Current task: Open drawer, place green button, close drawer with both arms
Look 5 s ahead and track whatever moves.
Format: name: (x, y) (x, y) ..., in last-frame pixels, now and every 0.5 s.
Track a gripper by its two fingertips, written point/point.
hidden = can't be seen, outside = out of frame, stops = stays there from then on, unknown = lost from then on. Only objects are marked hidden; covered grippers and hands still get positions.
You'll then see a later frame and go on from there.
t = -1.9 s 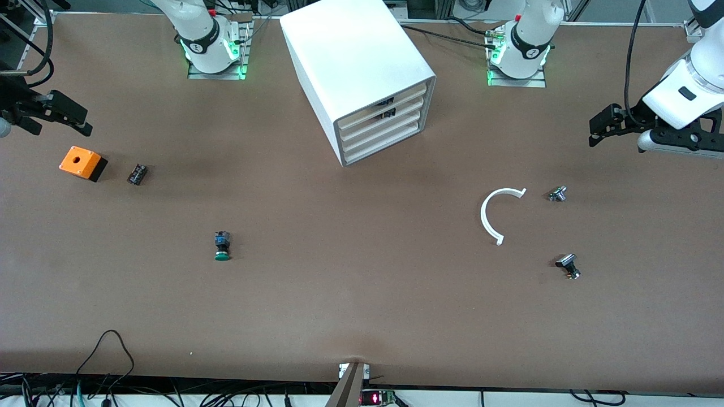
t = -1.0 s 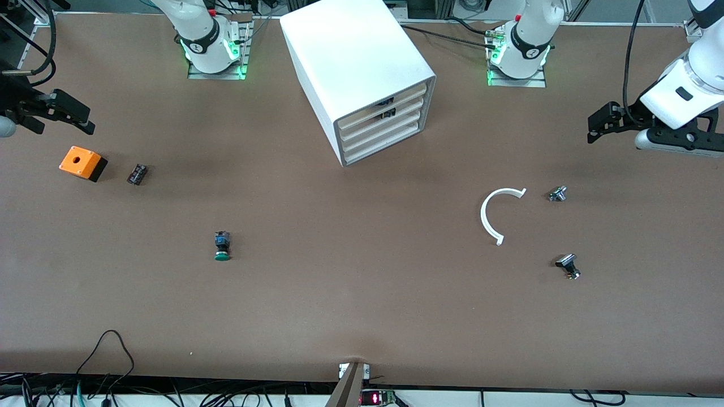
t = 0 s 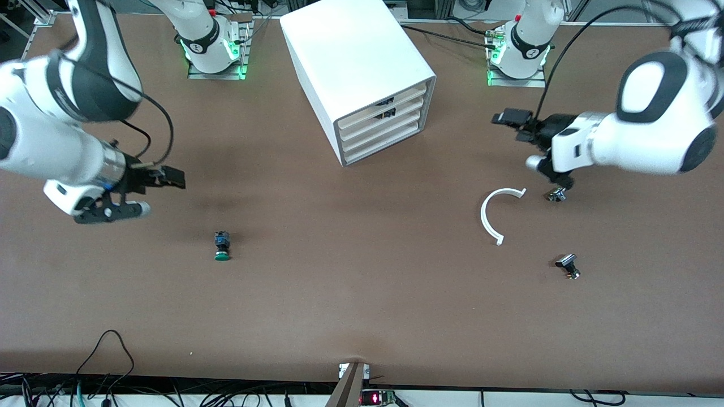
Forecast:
green push button: (222, 245) (222, 245) (222, 245) (222, 245) (223, 247) (230, 246) (243, 243) (267, 236) (307, 219) (345, 200) (370, 190)
white drawer: (366, 106) (366, 106) (366, 106) (366, 106) (366, 106) (366, 106) (370, 113) (380, 132) (388, 146) (392, 153) (392, 153)
robot's left gripper: (491, 120)/(513, 136) (428, 140)/(441, 157) (405, 140)/(410, 155) (397, 132)/(399, 139) (391, 123)/(394, 131) (389, 121)/(391, 125) (392, 127)/(392, 128) (404, 148)/(404, 149) (411, 161)/(412, 163) (421, 172)/(424, 178) (434, 165)/(448, 176)
robot's right gripper: (146, 191)/(183, 186) (183, 225)/(215, 221) (203, 238)/(232, 235) (210, 240)/(230, 238) (215, 241)/(226, 240) (224, 241)/(235, 240) (237, 234)/(249, 235) (261, 227)/(273, 230) (308, 206)/(319, 212) (354, 183)/(362, 192) (393, 166)/(400, 175)

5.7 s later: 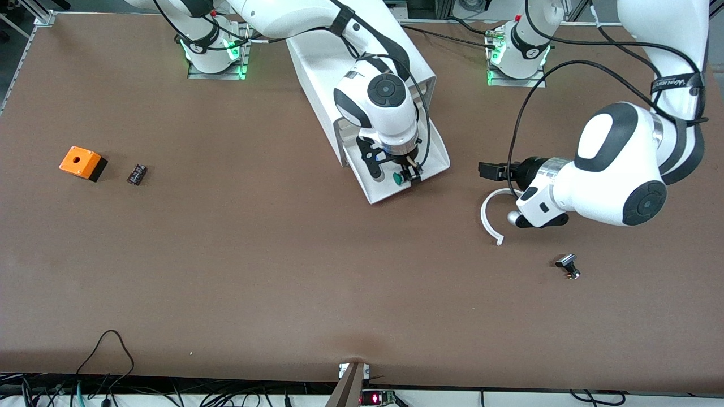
green push button: (407, 174) (407, 174) (407, 174) (407, 174) (406, 173) (395, 157) hidden hidden hidden (378, 130) (378, 130)
white drawer: (393, 154) (393, 154) (393, 154) (393, 154) (391, 152) (382, 135) (369, 111) stops
robot's left gripper: (480, 166)/(512, 165) (489, 170)/(525, 167) (467, 190)/(500, 182) (420, 204)/(448, 192) (406, 196)/(433, 183) (392, 178)/(418, 167) (374, 152)/(400, 141) (371, 144)/(397, 134) (371, 144)/(398, 134) (402, 152)/(433, 142) (460, 163)/(498, 161)
robot's right gripper: (404, 164)/(412, 181) (358, 182)/(381, 205) (259, 206)/(291, 222) (163, 210)/(200, 217) (98, 184)/(138, 187) (74, 140)/(117, 142) (72, 129)/(117, 133) (71, 127)/(117, 132) (68, 133)/(114, 138) (67, 142)/(113, 146) (68, 136)/(113, 141)

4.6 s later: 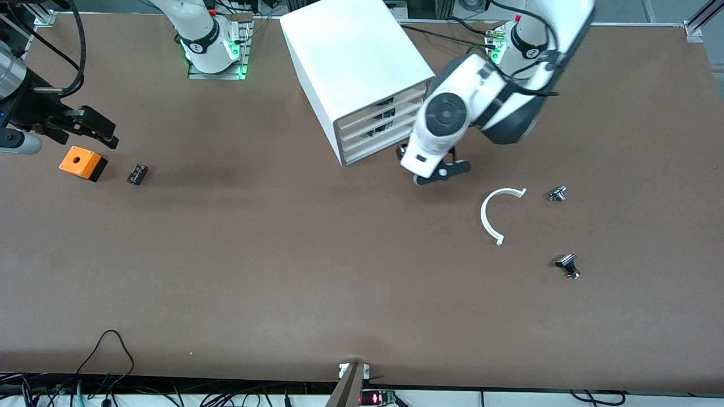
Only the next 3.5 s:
robot's left gripper: (408, 153)/(440, 144) (466, 164)/(504, 163) (511, 160)/(556, 163) (589, 144)/(638, 151) (599, 157)/(644, 162) (597, 145)/(642, 150) (599, 145)/(643, 149) (595, 139)/(640, 144)

